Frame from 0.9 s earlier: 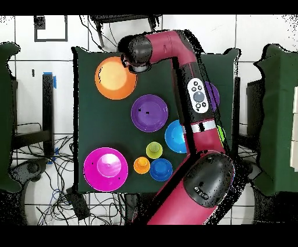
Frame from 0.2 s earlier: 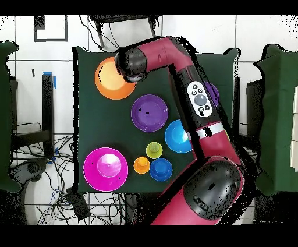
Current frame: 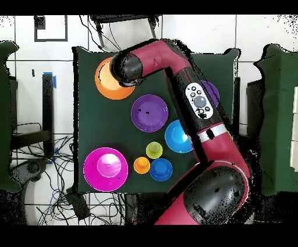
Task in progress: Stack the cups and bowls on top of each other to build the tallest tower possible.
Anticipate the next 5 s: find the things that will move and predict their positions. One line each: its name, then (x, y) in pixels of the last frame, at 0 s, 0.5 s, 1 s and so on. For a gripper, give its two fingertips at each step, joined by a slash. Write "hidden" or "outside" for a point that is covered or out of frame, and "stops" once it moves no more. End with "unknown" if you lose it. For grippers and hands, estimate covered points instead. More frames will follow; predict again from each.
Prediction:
orange bowl: (116, 78) (116, 78) (116, 78) (116, 78) (116, 78) (117, 77) (121, 75) (128, 72) (132, 72) stops
gripper: (121, 69)/(130, 68) (109, 73)/(118, 71) (91, 87)/(100, 85) (79, 96)/(88, 94) (80, 96)/(88, 95) (86, 92)/(94, 90) (91, 79)/(99, 77) (98, 69)/(107, 67) (102, 67)/(110, 66) (94, 69)/(102, 68) (93, 69)/(101, 68)

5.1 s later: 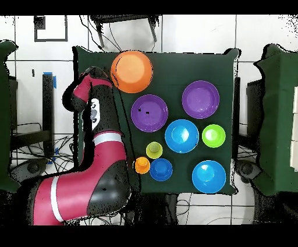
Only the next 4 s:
orange bowl: (132, 72) (132, 72) (132, 72) (136, 73) (141, 76) (142, 79) stops
gripper: (94, 69)/(102, 68) (98, 63)/(106, 61) (105, 57)/(113, 55) (113, 55)/(122, 54) (124, 56)/(132, 56) (126, 58)/(134, 59) (117, 63)/(126, 64) (103, 74)/(112, 75) (100, 78)/(108, 79)

